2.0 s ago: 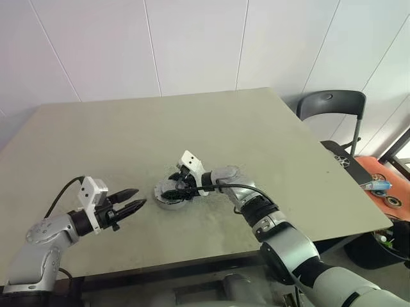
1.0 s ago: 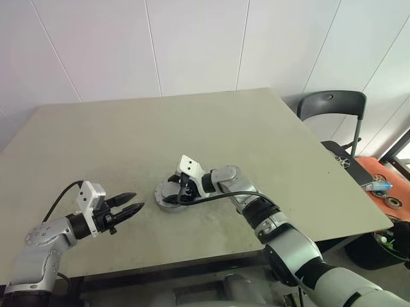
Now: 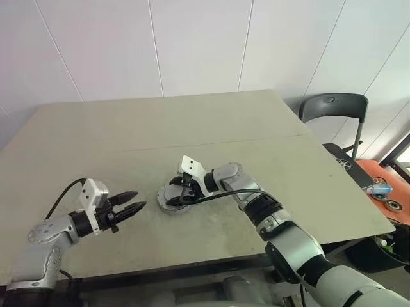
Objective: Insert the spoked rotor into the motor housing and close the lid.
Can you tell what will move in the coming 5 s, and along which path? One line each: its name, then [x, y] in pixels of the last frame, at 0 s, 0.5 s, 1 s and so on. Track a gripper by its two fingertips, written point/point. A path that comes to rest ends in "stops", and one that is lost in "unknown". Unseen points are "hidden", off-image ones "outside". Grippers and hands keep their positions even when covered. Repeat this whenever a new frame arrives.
left gripper: [139, 193]/[147, 202] [143, 191]/[151, 201] [146, 190]/[153, 200] [157, 177]/[165, 185] [170, 188]/[174, 192] [174, 192]/[177, 194] [176, 193]/[178, 195] [175, 193]/[177, 195] [173, 193]/[176, 196] [165, 191]/[167, 194] [163, 191]/[165, 194]
right gripper: [169, 184]/[165, 203] [168, 184]/[165, 204] [168, 185]/[165, 205] [168, 185]/[165, 205] [168, 185]/[165, 205] [170, 184]/[166, 204] [174, 183]/[168, 203] [184, 185]/[176, 201] [189, 193]/[179, 207] [190, 195]/[180, 210] [188, 194]/[178, 210]

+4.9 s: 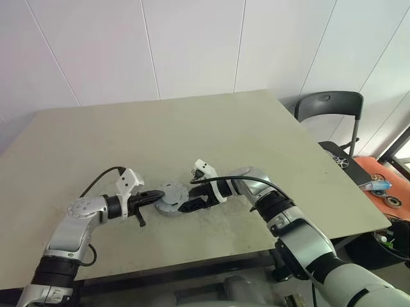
round silver motor housing with lid: [172, 200] [174, 201] [170, 202] [166, 204] [163, 204] [159, 200] [162, 179] [165, 153] [166, 146] stops
left gripper: [163, 191]/[165, 194] [163, 191]/[166, 194] [164, 191]/[166, 193] [165, 187]/[167, 190] [164, 184]/[166, 189] [157, 169]/[158, 171] [146, 158]/[145, 161] [145, 144]/[145, 150] [156, 136]/[154, 145] stops
right gripper: [188, 194]/[177, 210] [190, 194]/[182, 211] [181, 202]/[176, 209] [178, 206]/[175, 209] [177, 205]/[174, 207] [171, 196]/[169, 198] [170, 169]/[171, 171] [175, 145]/[177, 152] [177, 139]/[179, 147] stops

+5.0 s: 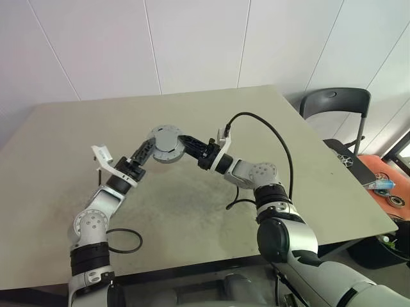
round silver motor housing with lid: [167, 144] [160, 147] [158, 145] [155, 139] [153, 138] [155, 135] [129, 145] [102, 148] [90, 162] [86, 175] [78, 183]
left gripper: [155, 136]/[154, 145] [168, 137]/[165, 148] [170, 135]/[167, 147] [163, 128]/[161, 140] [158, 126]/[157, 138] [155, 122]/[155, 134] [126, 132]/[127, 144] [97, 136]/[100, 147] [86, 149]/[90, 160] [84, 160]/[88, 172] [74, 165]/[78, 178]
right gripper: [177, 136]/[178, 146] [172, 139]/[173, 148] [171, 138]/[172, 147] [169, 134]/[170, 144] [167, 135]/[169, 144] [169, 137]/[171, 146] [168, 132]/[170, 143] stops

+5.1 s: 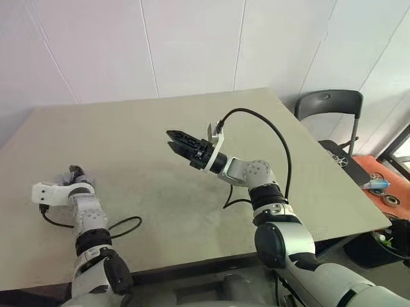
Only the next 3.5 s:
round silver motor housing with lid: [76, 185] [58, 198] [56, 197] [58, 194] [59, 191] stops
left gripper: [72, 166]/[76, 178] [53, 182]/[51, 209] [37, 193]/[27, 221] [62, 174]/[64, 195] [87, 155]/[101, 169] [114, 144]/[136, 156] [122, 154]/[143, 168] [129, 161]/[149, 178]
right gripper: [166, 132]/[167, 143] [167, 131]/[168, 142] [165, 132]/[167, 143] [175, 135]/[171, 144] [184, 137]/[175, 146] [192, 147]/[179, 159] [194, 157]/[183, 173] [195, 164]/[185, 180]

